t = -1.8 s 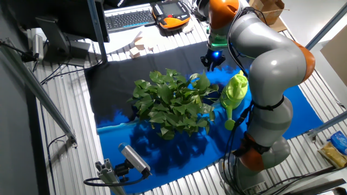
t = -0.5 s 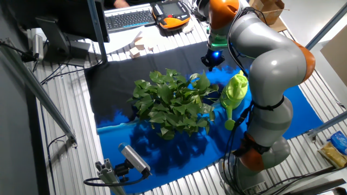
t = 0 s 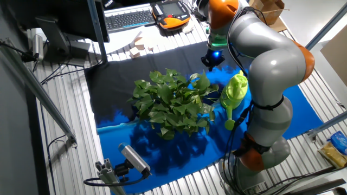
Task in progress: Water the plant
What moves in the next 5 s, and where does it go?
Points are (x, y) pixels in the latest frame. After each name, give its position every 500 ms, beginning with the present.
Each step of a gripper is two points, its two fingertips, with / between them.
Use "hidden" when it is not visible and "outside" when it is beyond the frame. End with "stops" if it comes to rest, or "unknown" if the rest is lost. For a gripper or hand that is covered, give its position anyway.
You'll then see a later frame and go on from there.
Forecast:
gripper: (209, 70)/(209, 70) (209, 70)/(209, 70) (209, 70)/(209, 70) (209, 70)/(209, 70) (212, 70)/(212, 70) (219, 70)/(221, 70) (224, 69)/(224, 69) stops

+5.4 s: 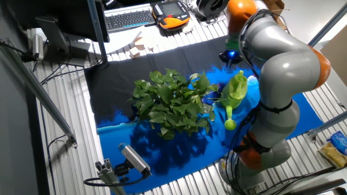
gripper: (226, 66)/(229, 66) (232, 62)/(237, 63) (239, 63)/(244, 64) (239, 65)/(245, 67) (236, 68)/(243, 70) (234, 71)/(242, 73) (235, 72)/(242, 75) stops

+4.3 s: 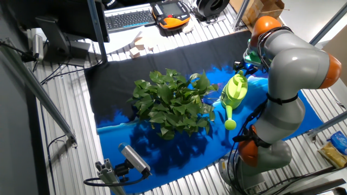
green watering can: (234, 94) (234, 94) (234, 94) (234, 96) (234, 96) (240, 93) (241, 86) (240, 82) (239, 78) (237, 75) (237, 75)
gripper: (235, 73)/(242, 75) (235, 73)/(242, 75) (235, 73)/(242, 75) (235, 76)/(242, 79) (237, 77)/(241, 78) (239, 75)/(242, 75) (242, 66)/(245, 67) (244, 62)/(247, 63) (245, 59)/(248, 61) stops

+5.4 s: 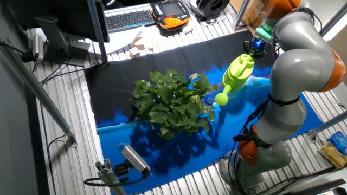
gripper: (244, 58)/(248, 60) (245, 58)/(248, 60) (245, 58)/(248, 60) (245, 58)/(248, 60) (246, 57)/(249, 59) (249, 53)/(252, 55) (252, 53)/(255, 55) stops

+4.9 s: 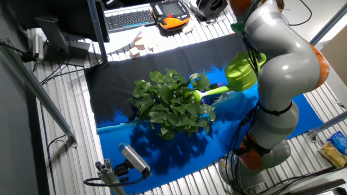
gripper: (253, 55)/(256, 56) (253, 55)/(256, 57) (253, 55)/(256, 57) (253, 55)/(256, 57) (253, 55)/(256, 57) (253, 55)/(256, 57) (253, 56)/(256, 57) (254, 55)/(257, 57) (254, 55)/(258, 57) (252, 55)/(256, 56) (246, 56)/(250, 57)

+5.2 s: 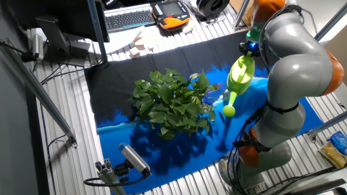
green watering can: (239, 80) (235, 84) (232, 89) (230, 91) (230, 92) (229, 93) (226, 95) stops
gripper: (244, 57)/(248, 59) (238, 62)/(242, 64) (234, 69)/(237, 70) (233, 70)/(236, 71) (233, 70)/(237, 71) (231, 72)/(234, 73) (229, 75)/(232, 76) (227, 77)/(230, 78) (226, 76)/(230, 78) (227, 72)/(234, 74) (235, 69)/(241, 71)

